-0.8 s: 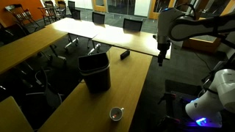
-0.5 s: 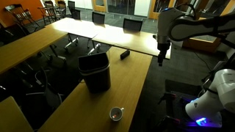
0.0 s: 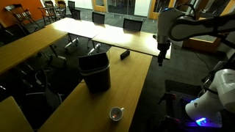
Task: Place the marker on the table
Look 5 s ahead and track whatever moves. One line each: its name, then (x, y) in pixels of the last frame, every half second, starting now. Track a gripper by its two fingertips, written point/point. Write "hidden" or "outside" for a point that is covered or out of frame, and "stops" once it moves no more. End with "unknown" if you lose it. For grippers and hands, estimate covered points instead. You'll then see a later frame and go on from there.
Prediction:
gripper: (163, 59)/(160, 66) (153, 64)/(154, 72) (138, 76)/(142, 86) (131, 81)/(138, 89) (131, 81)/(138, 89) (122, 91)/(130, 99) (117, 100)/(126, 106) (116, 104)/(123, 110) (117, 111)/(122, 114) (114, 114)/(118, 117) (113, 116)/(115, 117)

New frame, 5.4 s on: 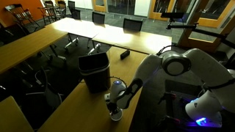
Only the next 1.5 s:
marker with orange band: (115, 113) (118, 105) (121, 98) (123, 93)
gripper: (111, 114)/(112, 115) (112, 107)/(113, 108) (116, 96)/(118, 97) (123, 94)/(124, 95)

